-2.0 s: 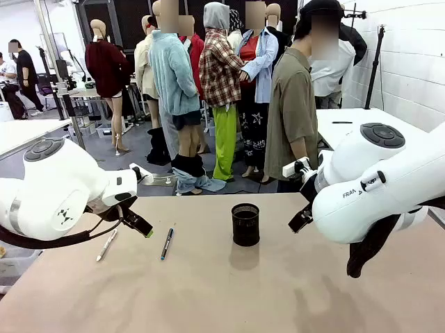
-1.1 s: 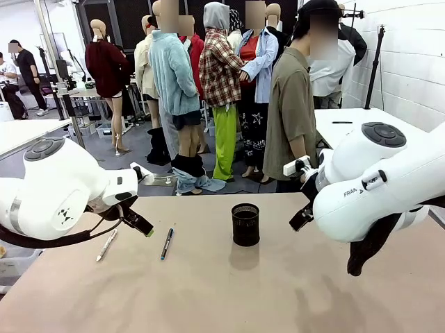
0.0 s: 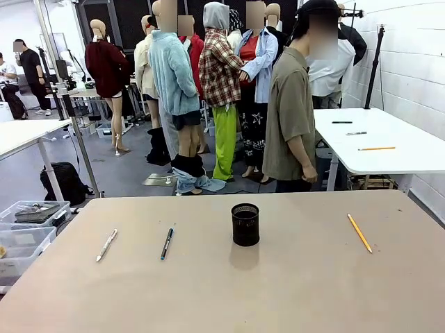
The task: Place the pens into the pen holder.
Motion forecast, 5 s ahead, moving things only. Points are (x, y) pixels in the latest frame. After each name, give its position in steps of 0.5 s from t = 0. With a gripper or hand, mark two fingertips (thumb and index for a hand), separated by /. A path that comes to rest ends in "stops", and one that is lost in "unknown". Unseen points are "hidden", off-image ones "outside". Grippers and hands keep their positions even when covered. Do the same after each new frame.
yellow pencil: (359, 233) (359, 233) (359, 233) (359, 233) (359, 233) (359, 233) (359, 233) (359, 233) (359, 233) (358, 226) (357, 218)
yellow pencil: (377, 148) (377, 148) (366, 139) (355, 129) (344, 120) (323, 119) hidden hidden hidden hidden hidden
hand on the left: (316, 178)/(312, 182) (330, 132)/(330, 137) (333, 128)/(334, 133) (337, 124)/(339, 128) (341, 120)/(343, 123) (334, 121)/(335, 126) (353, 122)/(355, 126) (357, 130)/(362, 132) (333, 109)/(337, 112) (336, 112)/(340, 115) (339, 115)/(344, 117)
robot's right gripper: outside outside outside/(442, 159) (399, 151)/(376, 167) (390, 189)/(368, 206) (388, 206)/(364, 219) (379, 215)/(354, 225) (374, 220)/(349, 228) (371, 230)/(347, 236) (366, 231)/(354, 234) (359, 233)/(357, 234)

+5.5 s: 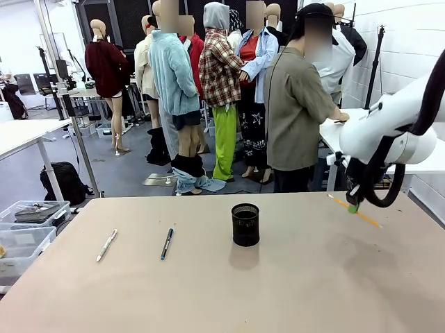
yellow pencil: (355, 211) (308, 176) (262, 164) (247, 181) (240, 192) (238, 200) (237, 212) stops
black pen with pink end: (342, 123) hidden hidden hidden hidden hidden hidden hidden (286, 175) (285, 176) (281, 176)
hand on the left: (342, 119)/(348, 119) (328, 117)/(332, 119) (305, 121)/(309, 124) (251, 165)/(249, 169) (231, 182)/(228, 187) (234, 186)/(232, 191) (229, 193)/(226, 199) (221, 197)/(218, 204) (213, 200)/(210, 207) stops
hand on the right: outside outside outside (286, 126)/(290, 130) (284, 134)/(287, 140) (294, 148)/(296, 154) outside outside (290, 173)/(286, 181) (289, 174)/(286, 182) (286, 175)/(282, 183)
robot's right gripper: (354, 212)/(352, 213) (309, 174)/(309, 175) (258, 166)/(258, 167) (241, 184)/(241, 185) (239, 193)/(239, 195) (236, 200)/(236, 202) (246, 193)/(247, 202) (346, 185)/(341, 193) outside outside outside

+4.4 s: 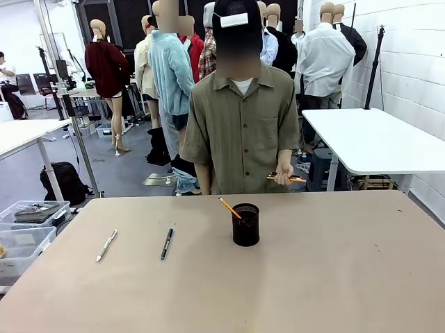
yellow pencil: (286, 179) (282, 179) (274, 179) (259, 172) (246, 192) (247, 219) (249, 223) stops
white and grey pen: (284, 177) (282, 176) (275, 178) (261, 173) (248, 196) (245, 223) (246, 227) stops
black pen with pink end: (286, 176) (282, 176) (275, 176) (259, 172) (245, 195) (243, 222) (243, 225) stops
hand on the right: (290, 174)/(287, 182) (286, 174)/(283, 182) (285, 177)/(276, 185) (258, 163)/(254, 172) (236, 181)/(239, 188) (241, 179)/(247, 185) (274, 185)/(281, 188) (289, 197)/(295, 202) stops
robot's left gripper: outside outside (2, 159)/outside (49, 166)/(17, 150) (63, 177)/(34, 163) (96, 207)/(73, 193) (97, 215)/(75, 202) (108, 239)/(86, 230) (118, 243)/(96, 237) (119, 249)/(98, 243) (112, 249)/(99, 245)

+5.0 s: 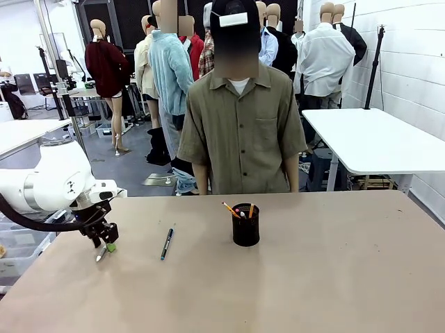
white pen: (106, 245) (106, 242) (113, 220) (136, 182) (149, 170) (181, 171) (217, 174) (241, 176) (244, 177) (248, 177) (251, 186)
hand on the left: (209, 203)/(205, 210) (220, 198)/(216, 205) (227, 195)/(223, 202) (225, 194)/(221, 201) stops
hand on the right: (291, 198)/(296, 204) (297, 194)/(300, 201) (301, 192)/(304, 199) (299, 191)/(302, 198) (294, 190)/(299, 197) stops
robot's left gripper: (112, 249)/(99, 245) (105, 251)/(101, 250) (106, 226)/(104, 225) (136, 188)/(136, 186) (152, 177)/(152, 175) (174, 175)/(174, 174) (219, 176)/(220, 175) (240, 188)/(241, 186) (236, 184)/(237, 183) (247, 184)/(248, 183) (253, 197)/(254, 196)

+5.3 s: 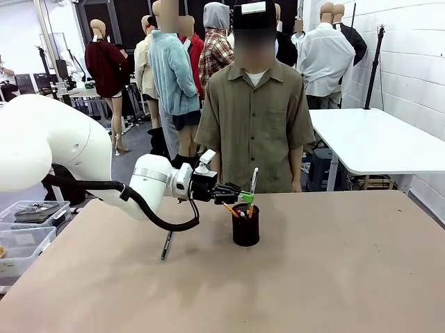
white pen: (252, 192) (248, 226) stops
black and blue pen: (167, 244) (167, 244) (167, 244) (167, 244) (167, 244) (167, 244) (167, 244) (167, 244) (167, 244) (172, 241) (179, 237)
robot's left gripper: (253, 200)/(253, 198) (250, 202)/(252, 197) (216, 191)/(218, 182) (161, 192)/(153, 188) (155, 210)/(141, 209) (169, 220)/(154, 219) (171, 233)/(153, 230) (174, 237)/(156, 233) (177, 240)/(160, 235) (172, 241)/(164, 239) (173, 243)/(170, 242)

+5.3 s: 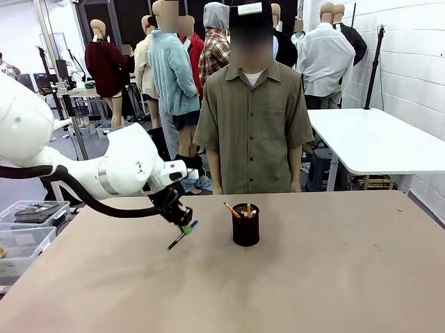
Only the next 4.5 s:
black and blue pen: (183, 235) (202, 195) (219, 172) (231, 174) (243, 181) (244, 193) (246, 216) (247, 220) stops
robot's left gripper: (188, 233)/(185, 232) (206, 189)/(204, 188) (223, 166)/(222, 166) (237, 169)/(236, 169) (245, 178)/(245, 177) (247, 189)/(247, 188) (246, 197)/(246, 195) (234, 191)/(232, 185) (184, 186)/(180, 180) (135, 219)/(126, 215)

